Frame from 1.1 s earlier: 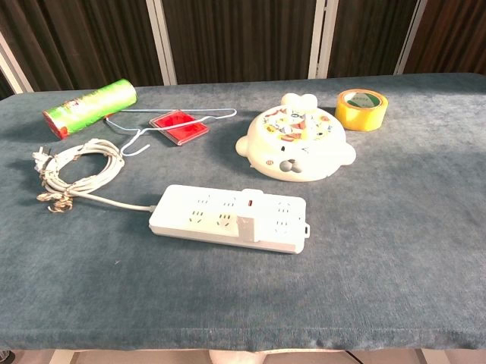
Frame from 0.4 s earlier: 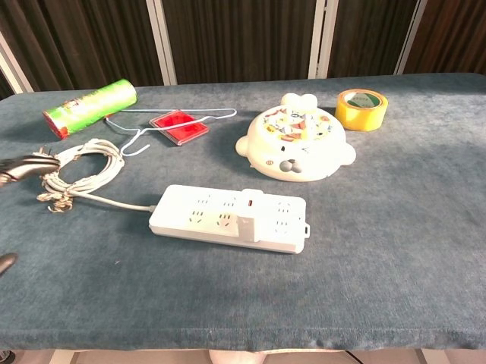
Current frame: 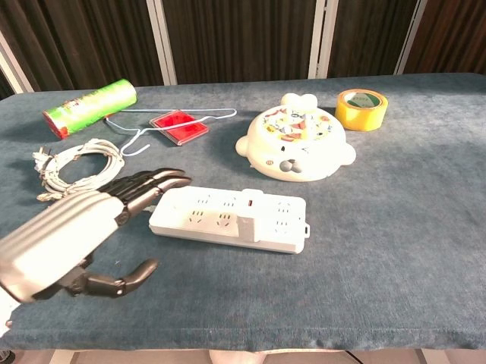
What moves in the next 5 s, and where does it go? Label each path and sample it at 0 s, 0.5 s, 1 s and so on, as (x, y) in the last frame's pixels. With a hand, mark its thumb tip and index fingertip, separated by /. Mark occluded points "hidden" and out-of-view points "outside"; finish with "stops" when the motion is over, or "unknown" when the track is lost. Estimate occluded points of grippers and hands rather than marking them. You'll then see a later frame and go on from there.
white plug-in charger: (250, 216) (250, 216) (250, 216) (250, 216) (250, 216) (251, 216) (249, 214) (248, 213) (249, 213) (239, 196) (168, 160)
left robot hand: (156, 262)/(191, 180) (215, 252)/(246, 184) (241, 244)/(269, 178) (260, 251)/(288, 185) (258, 243)/(281, 187) (260, 243)/(277, 206) (258, 241)/(274, 204) (259, 240)/(274, 204) (260, 240)/(274, 203) (251, 223)/(266, 185) (183, 184)/(197, 146)
right robot hand: outside outside outside outside outside outside (396, 272)/(329, 231) (363, 270)/(300, 235) (336, 268)/(277, 238) (336, 264)/(279, 233) (388, 211)/(324, 171)

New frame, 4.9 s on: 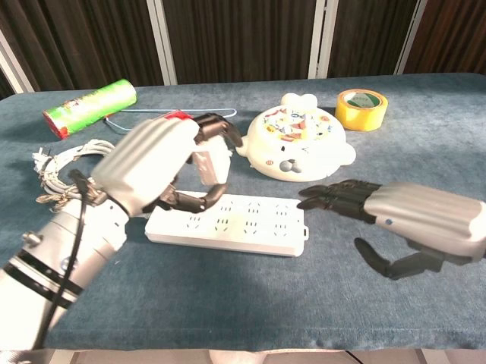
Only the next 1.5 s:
white plug-in charger: (212, 159) (99, 180) (69, 210) (57, 212)
left robot hand: (226, 185)/(241, 145) (114, 202)/(125, 165) (83, 224)/(93, 171) (71, 215)/(84, 140)
right robot hand: (357, 240)/(298, 206) (449, 175)/(383, 123) (484, 176)/(441, 114) (484, 174)/(469, 111)

